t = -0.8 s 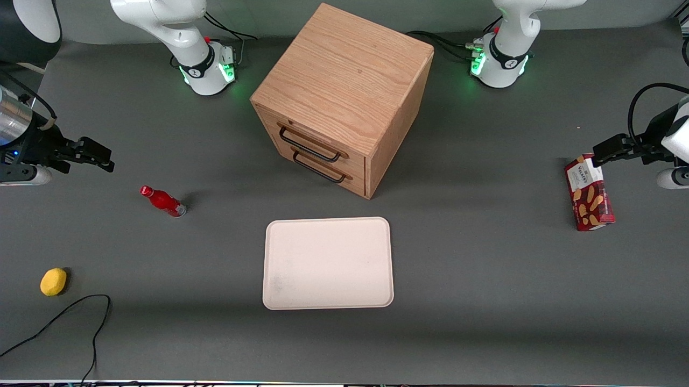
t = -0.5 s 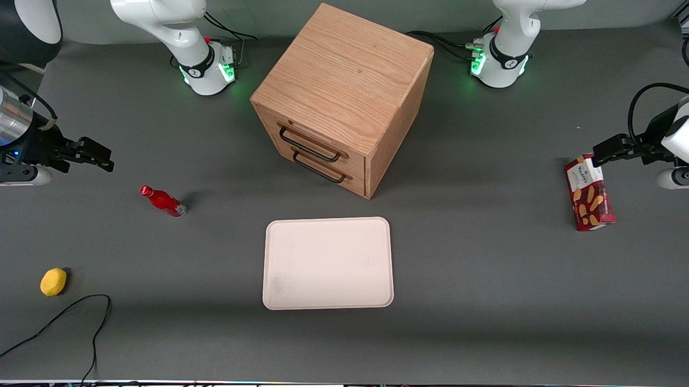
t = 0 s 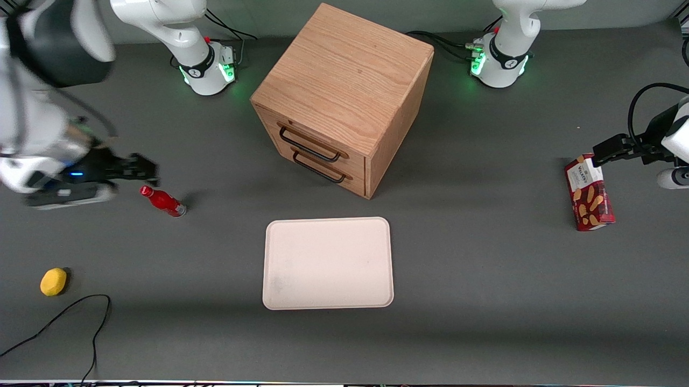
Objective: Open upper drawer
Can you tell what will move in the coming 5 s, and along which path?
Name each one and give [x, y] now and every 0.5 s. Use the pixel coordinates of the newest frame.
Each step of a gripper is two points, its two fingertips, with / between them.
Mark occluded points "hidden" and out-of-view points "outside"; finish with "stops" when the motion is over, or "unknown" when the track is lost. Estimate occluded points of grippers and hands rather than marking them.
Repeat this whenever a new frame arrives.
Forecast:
wooden upper drawer with black handle: [335, 109] [335, 109] [335, 109] [335, 109] [335, 109] [329, 118] [322, 130] [313, 144] [300, 162] [295, 169] [291, 177]
left gripper: [158, 181]/[156, 168] [224, 163]/[217, 151] [291, 145]/[278, 134] [311, 143]/[299, 134] [315, 145]/[306, 139] [305, 156]/[296, 150] [290, 168]/[282, 163] [276, 183]/[268, 177] [258, 204]/[251, 197] [245, 215]/[235, 203] [231, 226]/[220, 210]

